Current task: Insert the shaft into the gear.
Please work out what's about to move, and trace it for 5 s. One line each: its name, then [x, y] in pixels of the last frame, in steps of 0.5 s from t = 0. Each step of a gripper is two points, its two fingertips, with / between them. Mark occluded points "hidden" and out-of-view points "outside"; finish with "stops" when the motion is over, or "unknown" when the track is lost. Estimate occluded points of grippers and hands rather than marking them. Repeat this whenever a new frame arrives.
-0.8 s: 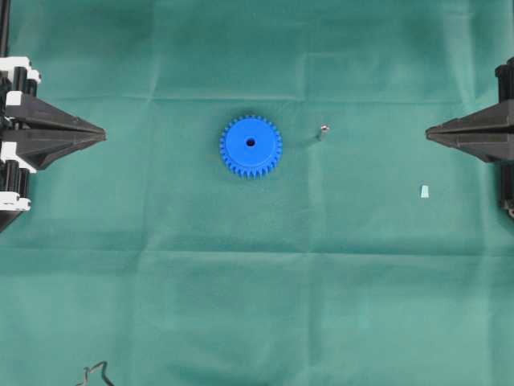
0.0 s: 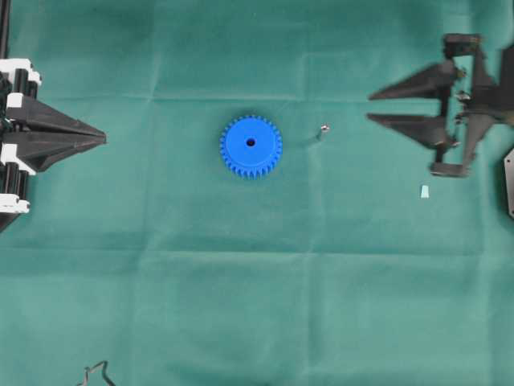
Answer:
small metal shaft: [323, 132] [323, 132] [323, 132] [323, 131] [324, 126] [325, 121] [291, 124] [257, 126] [250, 132] [250, 138] [250, 140]
robot's right gripper: [365, 122]/[369, 88] [313, 145]/[323, 103] [307, 152]/[317, 113] [311, 135]/[313, 127] [311, 135]/[313, 127] [318, 125]/[320, 116] [279, 125]/[280, 117] [241, 130]/[243, 122] [241, 134]/[243, 126] [237, 142]/[239, 134] [238, 146]/[239, 138]

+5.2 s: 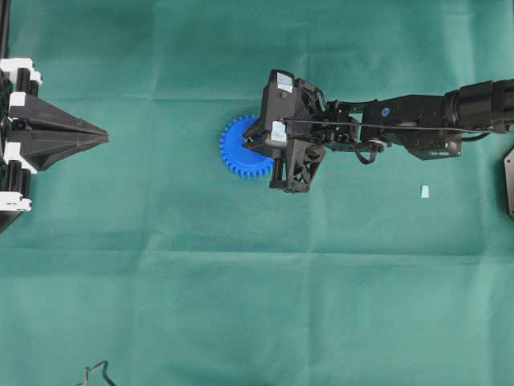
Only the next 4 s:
robot's right gripper: [238, 147]/[240, 139] [237, 159]/[244, 129] [233, 155]/[243, 103] [314, 142]/[321, 81] [426, 145]/[430, 79] stops

